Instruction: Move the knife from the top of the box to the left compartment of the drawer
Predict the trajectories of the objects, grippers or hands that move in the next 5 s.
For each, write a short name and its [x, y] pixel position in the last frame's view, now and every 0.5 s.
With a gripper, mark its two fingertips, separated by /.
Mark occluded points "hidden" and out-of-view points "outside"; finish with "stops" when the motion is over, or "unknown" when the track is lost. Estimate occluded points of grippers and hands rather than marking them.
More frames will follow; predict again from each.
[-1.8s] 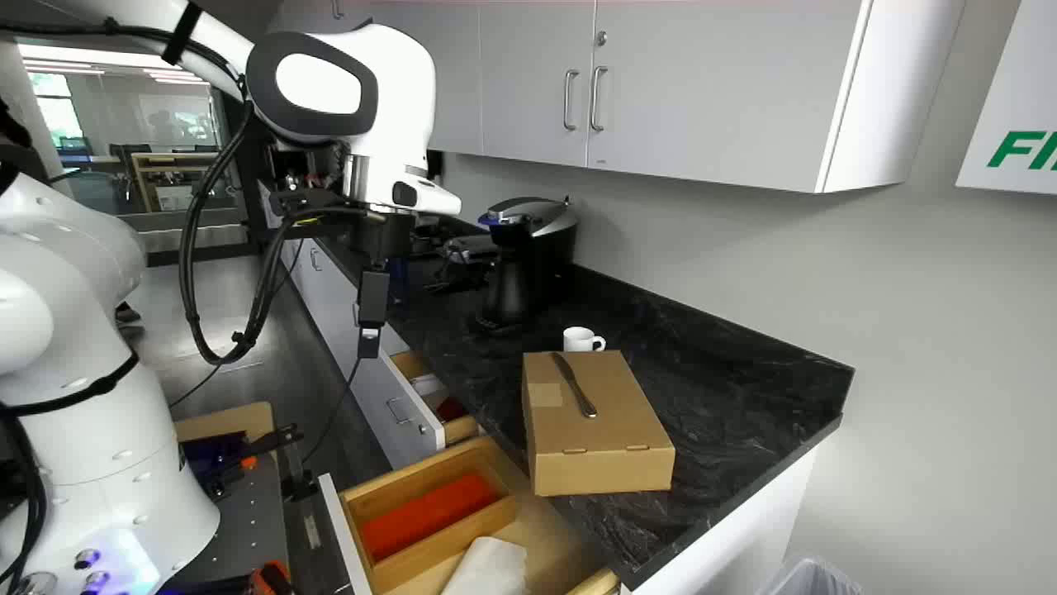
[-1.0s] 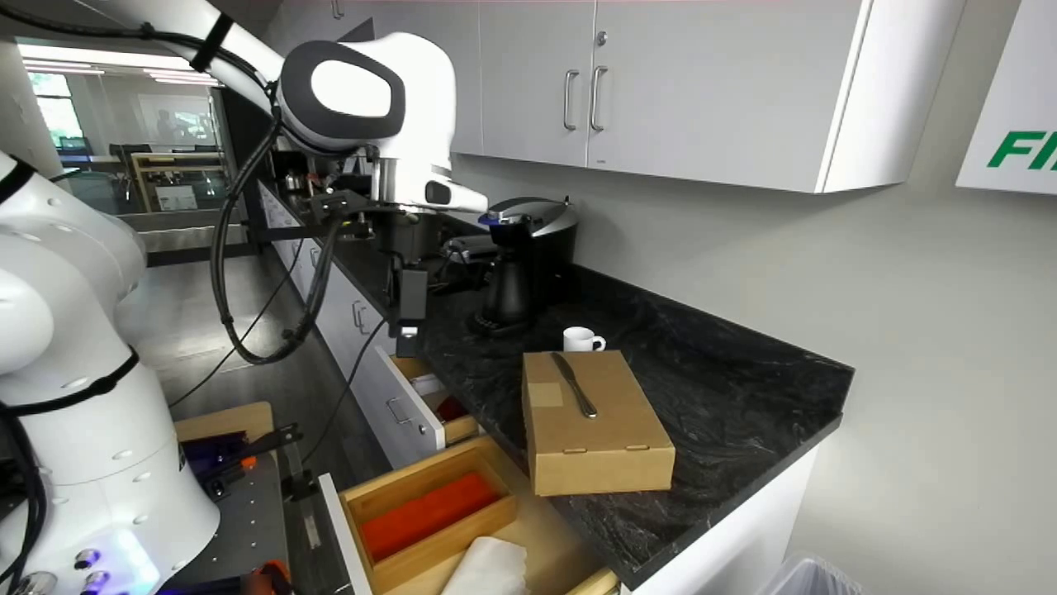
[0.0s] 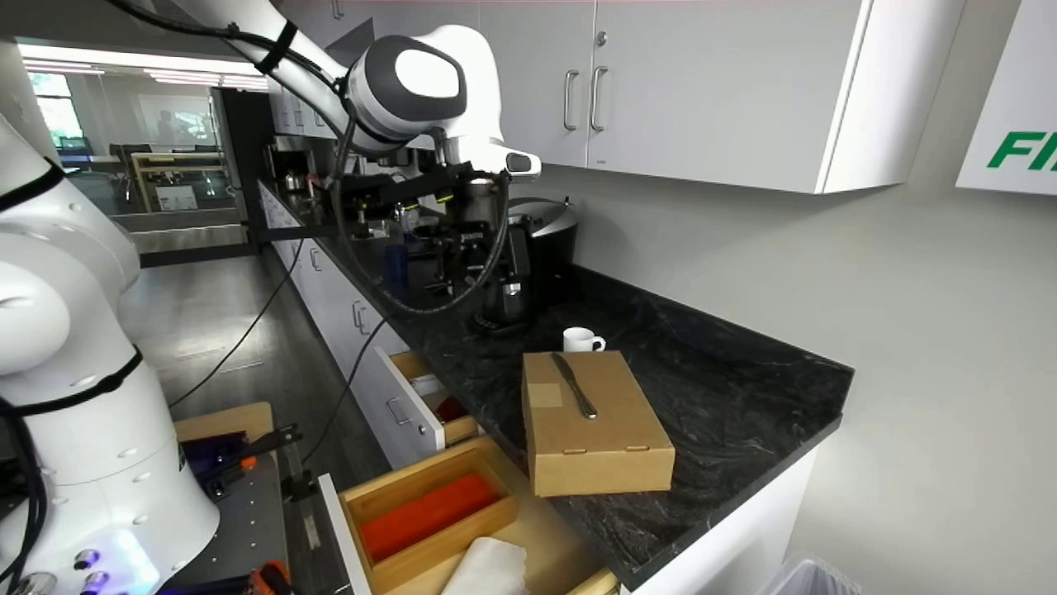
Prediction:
gripper: [510, 312]/[466, 312] [515, 320]/[470, 316] [522, 320]/[476, 317] [537, 299]/[480, 306] [584, 291]/[531, 306] [606, 316]/[555, 329] [588, 328]/[540, 339] [582, 343]/[536, 355] [576, 364]/[529, 375] [576, 363]/[529, 375] [604, 355]/[560, 369]

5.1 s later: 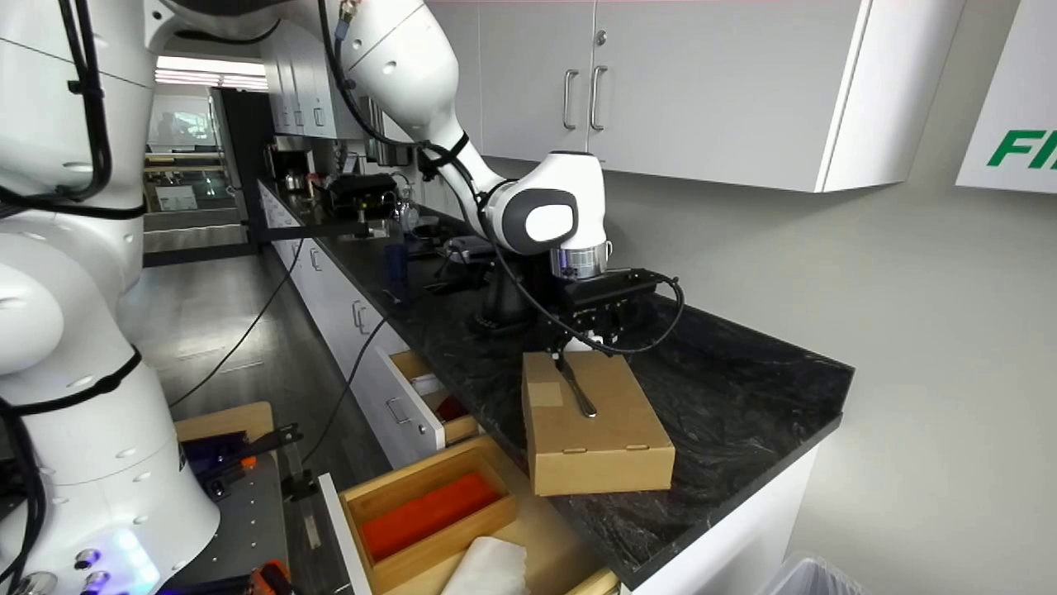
silver table knife: [575, 385] [575, 385] [575, 385] [580, 385] [590, 378] [588, 377] [560, 363] [519, 344] [490, 330] stops
gripper: [608, 356]/[564, 369] [605, 373]/[563, 385] [602, 385]/[560, 394] [607, 388]/[582, 393] [600, 388]/[594, 389] [600, 388]/[594, 389] [585, 371]/[579, 373] [529, 348]/[522, 348] [484, 335]/[477, 334] [469, 350]/[463, 348] [482, 353]/[475, 351]

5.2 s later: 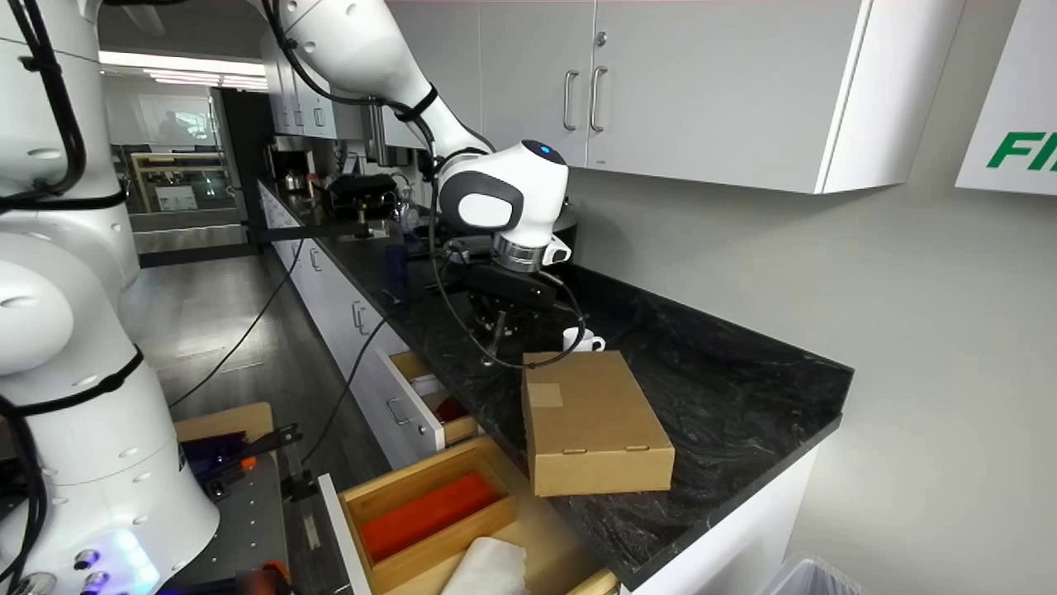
silver table knife: [497, 336] [505, 322] [516, 321] [519, 324] [519, 324] [510, 326] [484, 332] [444, 335] [438, 350] [449, 362] [461, 374]
gripper: [501, 342]/[494, 341] [511, 323]/[505, 321] [512, 329]/[508, 327] [510, 333]/[507, 330] [510, 333]/[507, 330] [506, 337]/[502, 334] [471, 339]/[469, 336] [428, 341]/[426, 338] [423, 357]/[421, 354] [433, 369]/[431, 365] [446, 381]/[443, 378]

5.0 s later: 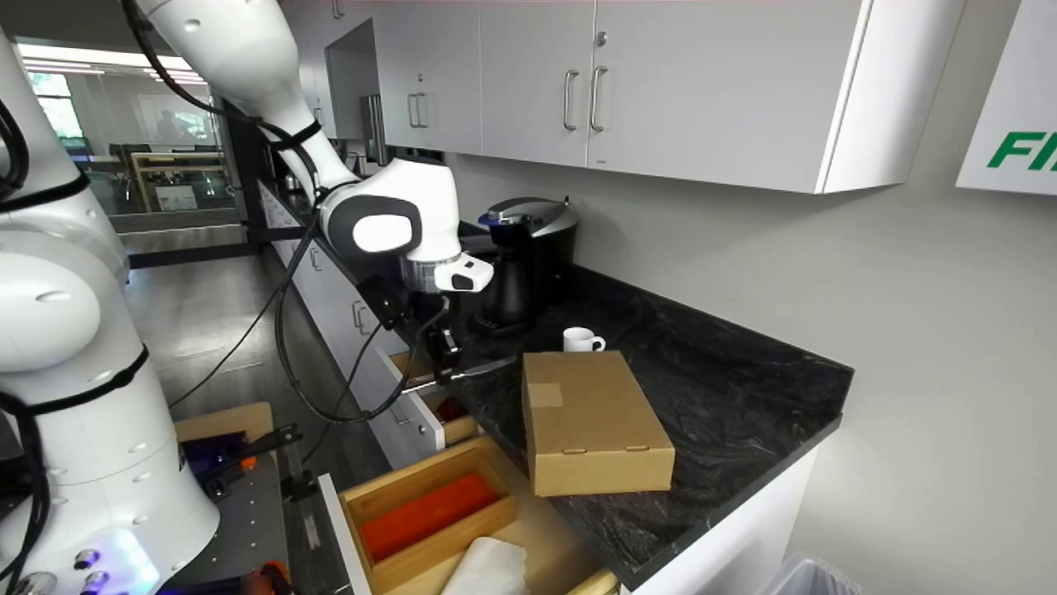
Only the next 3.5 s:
silver table knife: [461, 374] [451, 383] [432, 408] [409, 430] [418, 463] [410, 478] [415, 491] [420, 503]
gripper: [446, 381]/[443, 378] [444, 391]/[440, 387] [421, 416]/[418, 411] [393, 437]/[391, 432] [402, 468]/[401, 463] [401, 487]/[400, 481] [397, 485]/[392, 472] [396, 490]/[385, 458]

